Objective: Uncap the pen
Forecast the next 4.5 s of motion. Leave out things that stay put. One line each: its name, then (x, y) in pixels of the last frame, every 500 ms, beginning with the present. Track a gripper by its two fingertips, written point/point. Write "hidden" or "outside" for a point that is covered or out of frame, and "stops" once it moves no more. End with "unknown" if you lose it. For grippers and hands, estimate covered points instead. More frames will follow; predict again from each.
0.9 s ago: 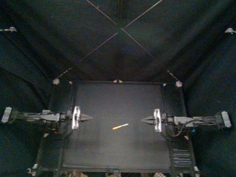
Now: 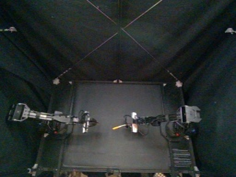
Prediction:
white pen body: (122, 126) (120, 125) (118, 125) (116, 124) (120, 124) (123, 124) stops
orange pen cap: (116, 128) (114, 127) (112, 126) (110, 125) (107, 123) (104, 122) stops
robot's left gripper: (98, 122)/(98, 128) (100, 120)/(99, 127) (109, 120)/(108, 129) (111, 120)/(111, 128) (108, 121)/(107, 126) (104, 121)/(104, 126) stops
robot's right gripper: (128, 130)/(128, 122) (127, 128)/(127, 126) (122, 127)/(122, 125) (122, 128)/(122, 126) (127, 128)/(127, 126) (131, 128)/(131, 126) stops

